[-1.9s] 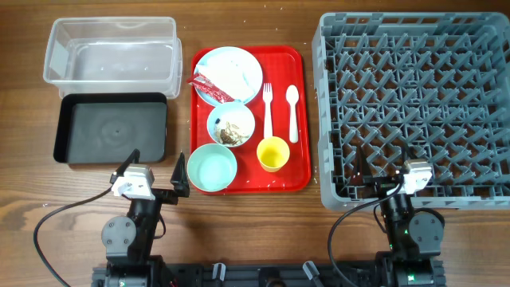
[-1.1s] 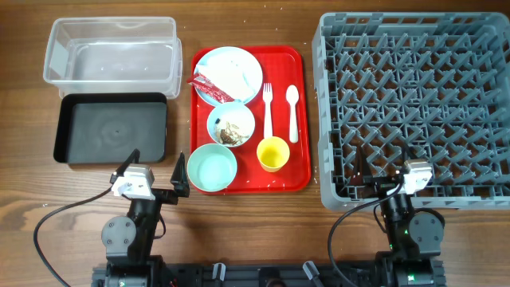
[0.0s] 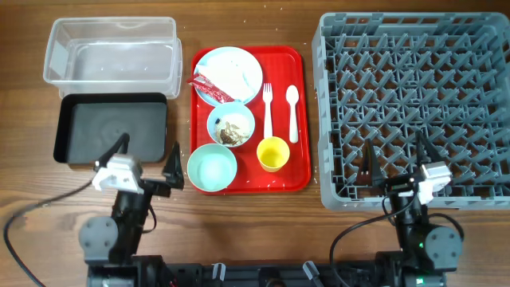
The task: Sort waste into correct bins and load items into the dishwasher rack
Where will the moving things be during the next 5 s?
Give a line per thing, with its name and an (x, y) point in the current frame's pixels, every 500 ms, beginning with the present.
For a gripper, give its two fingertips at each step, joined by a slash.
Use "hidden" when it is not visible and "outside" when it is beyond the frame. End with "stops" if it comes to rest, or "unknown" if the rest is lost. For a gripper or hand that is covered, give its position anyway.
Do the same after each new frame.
white crumpled napkin: (226, 77) (226, 77) (226, 77) (230, 80) (232, 82) (205, 70) (158, 48) (134, 59) (128, 61) stops
red wrapper: (210, 88) (210, 88) (210, 88) (212, 90) (218, 91) (192, 80) (144, 61) (115, 76) (111, 81) stops
robot's left gripper: (128, 133)/(175, 141) (141, 65)/(185, 65) (205, 47)/(244, 45) (207, 80)/(237, 62) (221, 80)/(223, 78) (218, 52)/(218, 52) (129, 24)/(130, 24) (122, 48)/(149, 30) (229, 99)/(254, 95) (250, 121)/(266, 121) (250, 128)/(259, 128)
robot's right gripper: (369, 139)/(417, 130) (365, 85)/(414, 77) (352, 88)/(395, 84) (352, 91)/(394, 88) (352, 91)/(394, 88) (352, 91)/(394, 88) (352, 91)/(394, 89) stops

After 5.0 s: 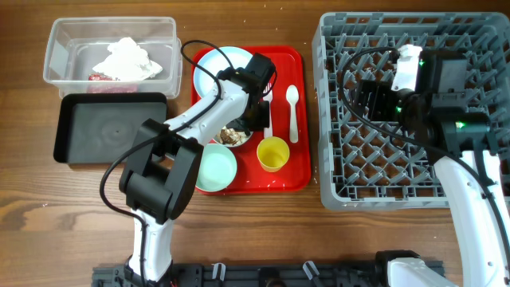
light blue bowl: (231, 124) (231, 124) (228, 114) (187, 113) (128, 116) (122, 108) (122, 104) (165, 101) (227, 125) (230, 124) (231, 124)
rice and food scraps: (232, 131) (232, 131) (228, 120) (185, 119) (124, 128) (124, 135) stops
robot's left gripper: (250, 128)/(259, 128) (250, 129)/(257, 129) (252, 123)/(252, 123) (203, 97)/(203, 97) (130, 106)/(130, 105) (119, 94)/(119, 94) (103, 91)/(103, 91) (173, 72)/(173, 72) (249, 124)/(249, 124) (231, 130)/(254, 131) (228, 163)/(248, 164)

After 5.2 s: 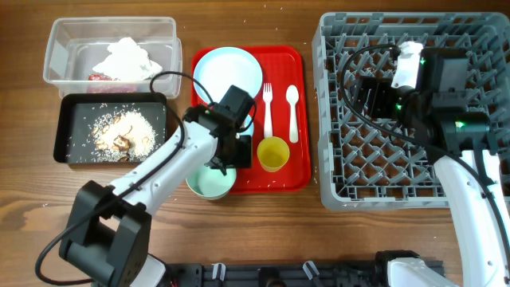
mint green bowl: (211, 175) (229, 168) stops
yellow cup: (273, 154) (273, 154) (275, 154) (275, 146) (281, 115) (272, 96) (267, 93) (324, 108) (360, 132) (355, 156) (351, 179)
robot's left gripper: (230, 162)/(248, 162) (236, 150)/(253, 150) (243, 134)/(266, 134) (256, 147)/(262, 147) (266, 107)/(266, 107) (262, 99)/(262, 99) (262, 98)/(262, 98) (258, 95)/(260, 90) (195, 107)/(216, 100) (193, 108)/(215, 102) (146, 97)/(173, 83)
robot's right gripper: (350, 86)/(391, 88) (350, 86)/(391, 89) (350, 86)/(391, 89) (349, 86)/(390, 89) (319, 86)/(348, 83) (286, 98)/(295, 82) (265, 110)/(274, 96) (332, 84)/(346, 83) (348, 168)/(376, 176) (340, 145)/(374, 155) (250, 105)/(273, 107)

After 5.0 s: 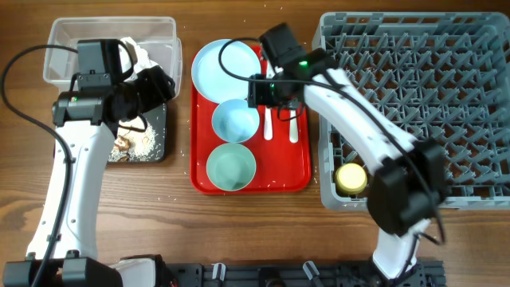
light blue bowl: (235, 120) (271, 85) (320, 47) (367, 30) (369, 29) (353, 52) (342, 63) stops
mint green bowl: (231, 167) (231, 167) (231, 167) (231, 167) (231, 167) (231, 167) (231, 167) (236, 160) (277, 137) (347, 105) (375, 93)
robot's left gripper: (147, 96)/(173, 83) (141, 103)/(176, 85) stops
robot's right gripper: (250, 101)/(273, 103) (256, 119)/(257, 119) (413, 19)/(413, 19) (379, 16)/(379, 16) (374, 17)/(374, 17) (352, 43)/(362, 33) (251, 82)/(283, 55) (246, 168)/(255, 168) (396, 91)/(396, 91) (394, 81)/(394, 81) (387, 81)/(387, 80)

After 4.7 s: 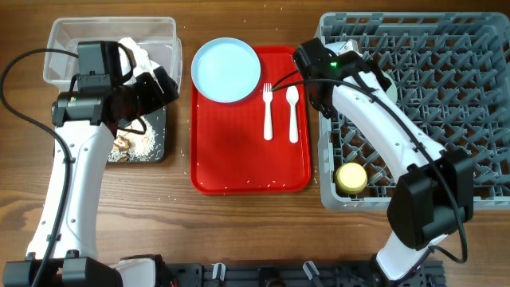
light blue plate: (226, 70) (226, 70) (226, 70) (226, 70) (226, 71) (226, 71) (227, 100) (229, 102) hidden hidden hidden
mint green bowl: (380, 90) (371, 96) (363, 101) (357, 106) (353, 110) (349, 113) (347, 115) hidden (347, 115) hidden hidden
robot's right gripper: (389, 83)/(389, 83) (388, 82)/(388, 82) (362, 86)/(364, 83) (329, 108)/(351, 79) (224, 77)/(258, 68) (234, 93)/(252, 96) (254, 113)/(259, 115) (257, 109)/(257, 109) (475, 17)/(476, 17) (402, 32)/(429, 23) (315, 20)/(349, 21)

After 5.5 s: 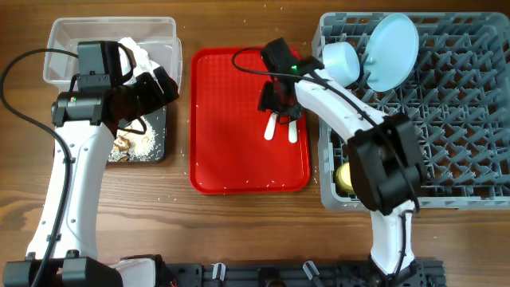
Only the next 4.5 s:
white plastic fork: (274, 112) (312, 87) (351, 82) (384, 138) (380, 137) (380, 137) (380, 137) (380, 137) (379, 137) (373, 139)
white plastic spoon: (292, 113) (292, 113) (292, 113) (292, 113) (292, 113) (292, 113) (288, 115) (331, 112) (377, 119) (371, 143)
robot's right gripper: (266, 107)/(285, 113) (271, 110)/(272, 110) (399, 69)/(400, 69) (382, 111)/(401, 110) (269, 70)/(293, 70) (275, 110)/(295, 110) (286, 119)/(290, 118) (285, 103)/(288, 103) (397, 108)/(400, 109) (375, 114)/(389, 116)

